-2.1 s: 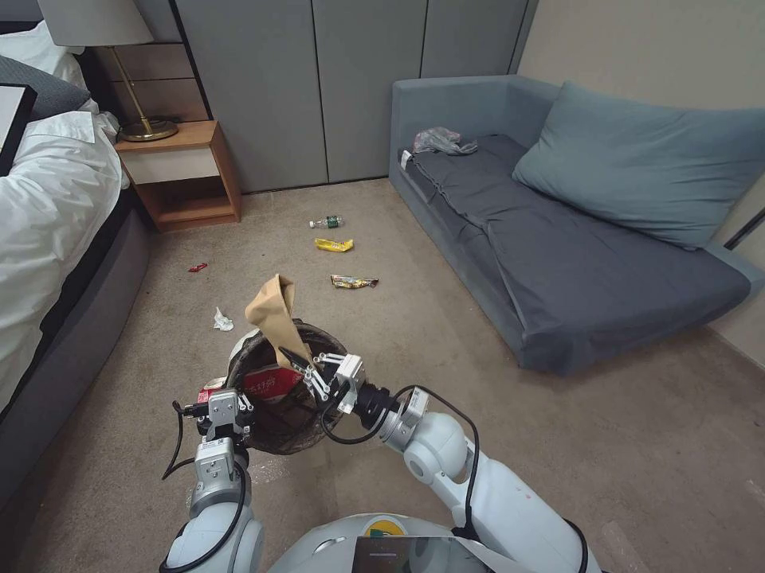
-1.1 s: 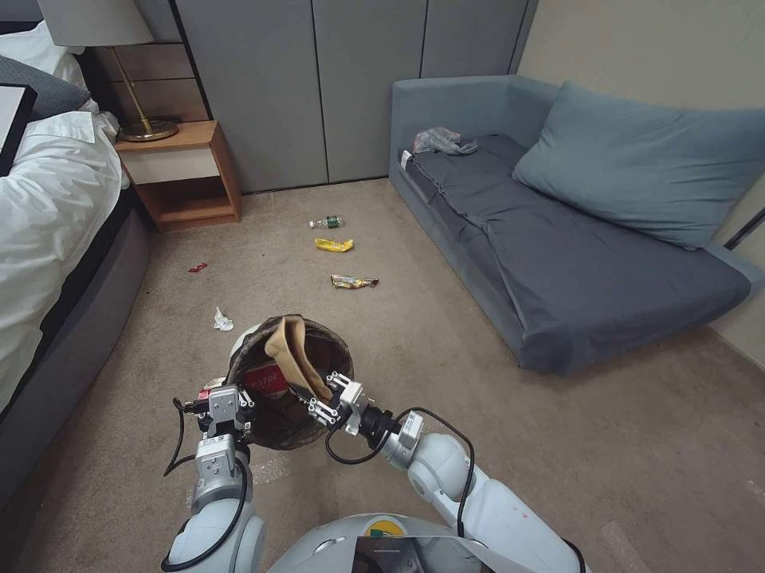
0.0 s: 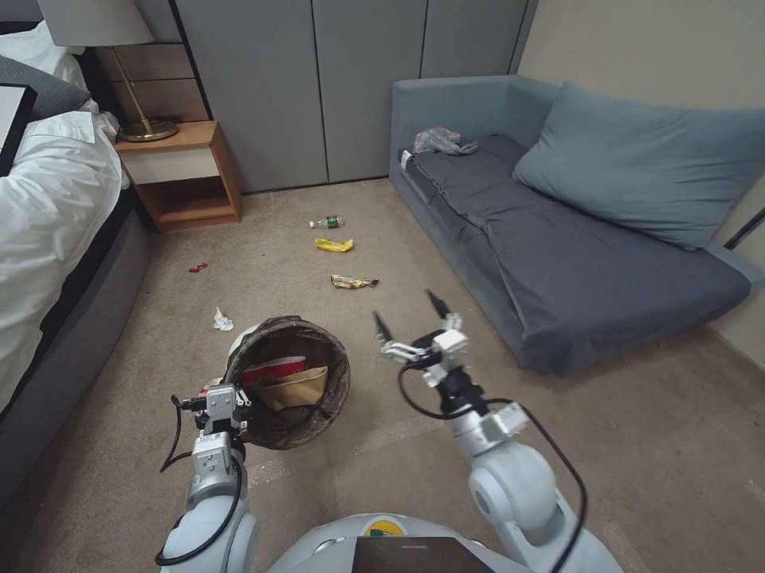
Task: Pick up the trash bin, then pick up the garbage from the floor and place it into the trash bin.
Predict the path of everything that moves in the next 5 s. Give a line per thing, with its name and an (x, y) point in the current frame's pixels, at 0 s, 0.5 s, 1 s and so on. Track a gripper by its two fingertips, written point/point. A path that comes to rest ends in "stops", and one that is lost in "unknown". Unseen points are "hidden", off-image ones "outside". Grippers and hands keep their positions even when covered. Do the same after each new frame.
trash bin with dark liner: (287, 382) (284, 379) (281, 376) (280, 373) (279, 372) stops
brown paper bag: (292, 389) (289, 386) (286, 382) (285, 379) (284, 378) stops
multicolored snack wrapper: (354, 282) (354, 284) (355, 286) (354, 297) (352, 323) (351, 355) (351, 386) (351, 383) (365, 382) (405, 382) (411, 382)
yellow snack wrapper: (335, 245) (335, 247) (335, 248) (333, 257) (330, 276) (327, 298) (326, 321) (327, 320) (342, 318) (391, 316) (398, 316)
plastic bottle with green label: (327, 222) (328, 223) (328, 225) (327, 232) (323, 248) (320, 266) (318, 284) (319, 283) (336, 281) (388, 279) (396, 279)
robot's left gripper: (233, 370)/(233, 370) (229, 364)/(230, 364) (225, 364)/(226, 363) (222, 363)/(222, 363) (220, 362)/(221, 362) stops
robot's right gripper: (411, 294)/(363, 318) (488, 318)/(436, 324) (477, 320)/(426, 328) (475, 318)/(424, 327) (474, 317)/(424, 326) (473, 318)/(422, 328) (470, 315)/(419, 327) (468, 314)/(417, 327) (468, 315)/(417, 328) (466, 316)/(416, 329) (463, 304)/(416, 320)

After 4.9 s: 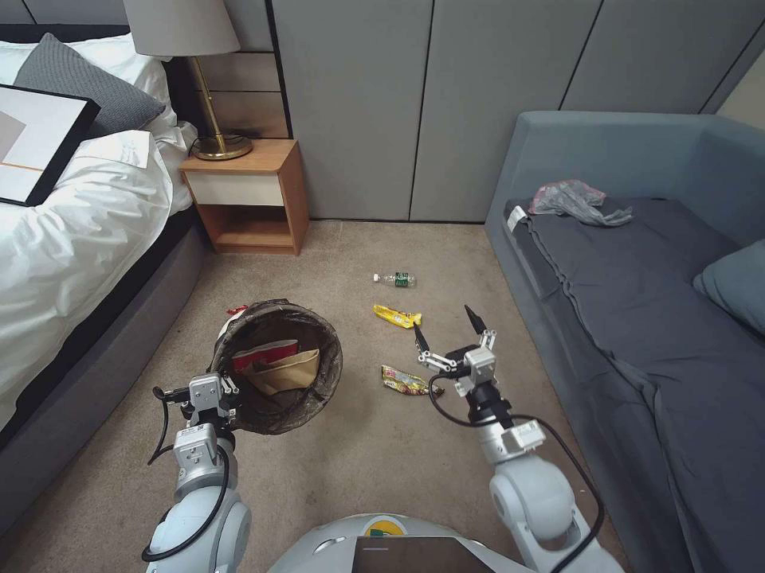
trash bin with dark liner: (276, 366) (274, 371) (274, 372) (273, 375) (273, 378) (273, 381) (273, 380) (273, 379) (274, 377) (277, 383) (293, 388)
brown paper bag: (282, 372) (280, 377) (280, 378) (279, 381) (278, 384) (277, 386) (278, 385) (279, 384) (280, 382) (283, 389) (299, 395)
multicolored snack wrapper: (411, 382) (411, 382) (411, 382) (411, 382) (411, 382) (411, 382) (410, 381) (411, 375) (412, 369) (411, 308) (357, 284)
robot's left gripper: (218, 357)/(218, 357) (216, 362)/(216, 362) (216, 364)/(216, 364) (214, 366)/(215, 366) (213, 370)/(214, 370) (213, 372)/(213, 372) (214, 372)/(214, 372) (213, 371)/(213, 371) (214, 369)/(214, 369) (219, 371)/(219, 371) (237, 378)/(237, 378)
robot's right gripper: (465, 308)/(416, 324) (447, 311)/(411, 331) (437, 344)/(416, 372) (423, 367)/(405, 396) (431, 368)/(412, 392) (425, 371)/(412, 384) (417, 374)/(414, 378) (417, 379)/(417, 379) (418, 371)/(418, 372) (422, 344)/(421, 344) (385, 284)/(385, 284)

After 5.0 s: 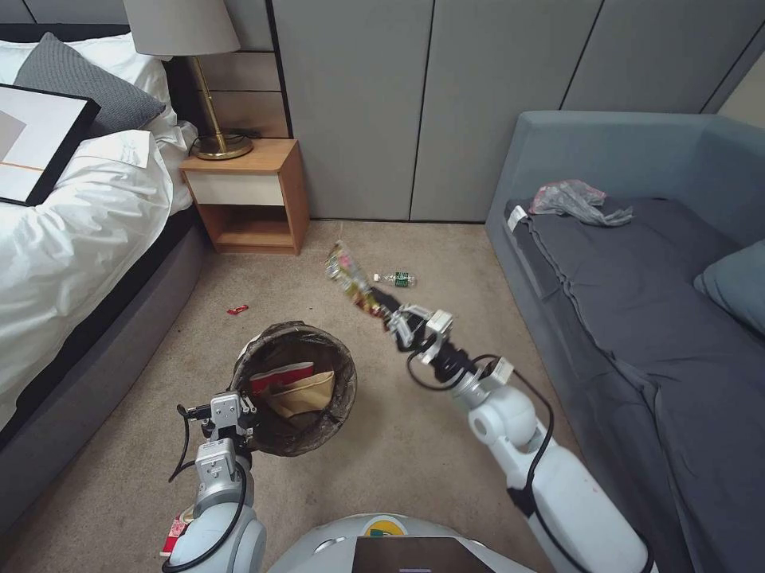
trash bin with dark liner: (293, 388) (296, 389) (299, 389) (299, 388) (298, 386) (289, 382) (278, 377) stops
brown paper bag: (299, 395) (302, 398) (304, 398) (304, 395) (304, 391) (296, 386) (286, 381) stops
multicolored snack wrapper: (357, 284) (315, 335) (299, 361) (296, 377) (290, 396) (281, 400) (271, 395) stops
yellow snack wrapper: (398, 316) (398, 316) (398, 316) (398, 316) (398, 316) (398, 316) (398, 318) (399, 328) (400, 338) (401, 348) (401, 357)
plastic bottle with green label: (396, 279) (396, 279) (396, 279) (396, 279) (396, 279) (396, 279) (396, 281) (397, 288) (398, 295) (398, 303) (399, 311)
robot's left gripper: (237, 378)/(237, 378) (243, 380)/(243, 380) (247, 379)/(247, 379) (247, 376)/(247, 376) (246, 375)/(246, 375) (232, 374)/(232, 374) (221, 369)/(221, 369) stops
robot's right gripper: (385, 284)/(385, 284) (316, 354)/(315, 354) (314, 364)/(314, 364) (322, 365)/(310, 380) (336, 352)/(306, 391) (427, 305)/(380, 324) (455, 324)/(406, 335) (453, 324)/(405, 335) (456, 322)/(407, 333) stops

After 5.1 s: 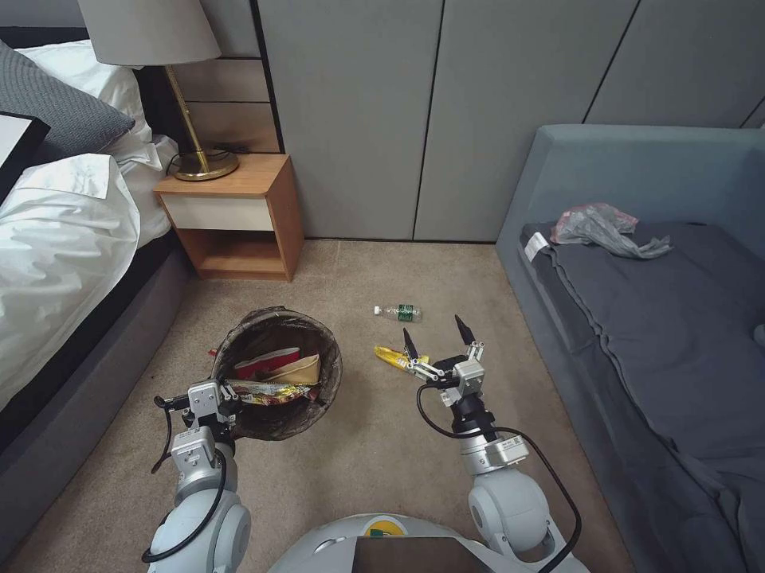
trash bin with dark liner: (277, 374) (276, 375) (276, 377) (277, 378) (277, 380) (275, 381) (274, 384) (274, 387) (274, 387) (277, 388) (287, 390)
brown paper bag: (285, 377) (284, 379) (284, 381) (285, 382) (285, 383) (284, 385) (283, 387) (282, 389) (283, 389) (286, 390) (295, 392)
multicolored snack wrapper: (270, 392) (269, 394) (268, 396) (270, 397) (270, 399) (268, 400) (267, 403) (267, 406) (267, 405) (270, 406) (279, 409)
yellow snack wrapper: (402, 359) (402, 359) (402, 359) (402, 359) (402, 359) (402, 359) (403, 358) (406, 357) (413, 352) (410, 340) (363, 323)
robot's left gripper: (219, 367)/(220, 367) (219, 369)/(220, 369) (219, 371)/(220, 371) (221, 371)/(221, 371) (221, 373)/(221, 373) (219, 374)/(219, 374) (217, 377)/(217, 377) (216, 379)/(216, 379) (217, 379)/(217, 379) (217, 378)/(218, 378) (230, 382)/(231, 382)
robot's right gripper: (455, 317)/(406, 330) (447, 299)/(404, 315) (422, 321)/(396, 348) (420, 354)/(400, 381) (422, 352)/(402, 376) (431, 343)/(409, 363) (427, 345)/(405, 363) (425, 356)/(413, 363) (429, 364)/(429, 364) (428, 358)/(428, 358) (401, 305)/(401, 305)

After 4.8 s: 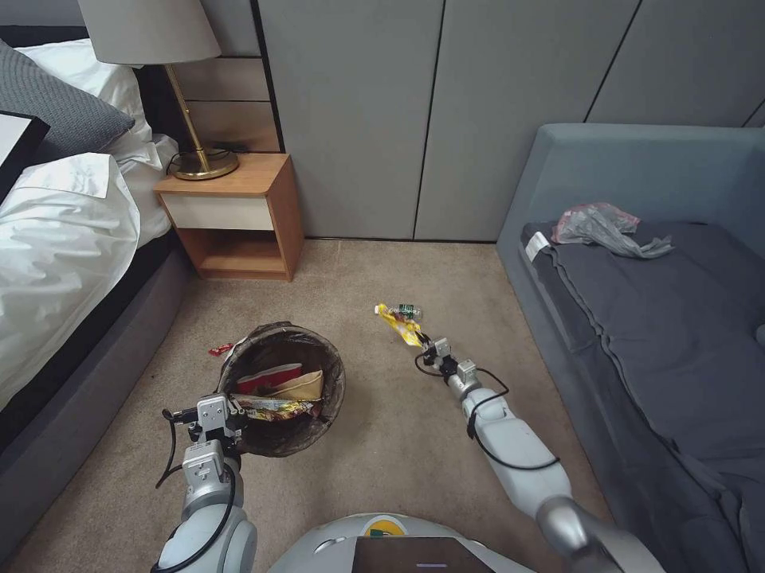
yellow snack wrapper: (400, 325) (306, 321) (301, 347) (296, 372) (291, 392) (290, 390) (286, 384) (283, 379) stops
plastic bottle with green label: (399, 313) (399, 313) (399, 313) (399, 313) (399, 313) (399, 313) (399, 313) (399, 313) (400, 320) (403, 347) (404, 359)
robot's left gripper: (223, 381)/(223, 381) (239, 381)/(239, 381) (242, 382)/(242, 382) (240, 380)/(241, 380) (242, 379)/(242, 379) (240, 379)/(240, 379) (231, 375)/(231, 375) (228, 370)/(228, 370) stops
robot's right gripper: (419, 335)/(419, 335) (348, 309)/(348, 309) (313, 362)/(313, 362) (320, 380)/(319, 381) (326, 369)/(311, 389) (365, 320)/(327, 354) (448, 308)/(402, 325) (461, 328)/(415, 340) (459, 324)/(414, 336) (456, 323)/(411, 336) (454, 319)/(408, 333)

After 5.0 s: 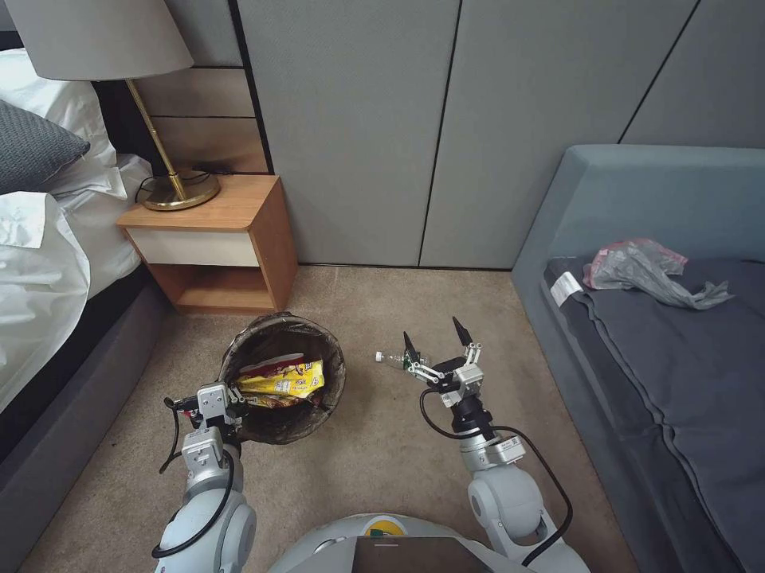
robot's right gripper: (454, 319)/(408, 333) (452, 318)/(406, 333) (451, 313)/(406, 329) (468, 305)/(421, 317) (484, 301)/(436, 311) (450, 311)/(411, 329) (430, 317)/(403, 343) (416, 334)/(405, 365) (420, 328)/(407, 357) (421, 326)/(404, 352) (415, 332)/(399, 357)

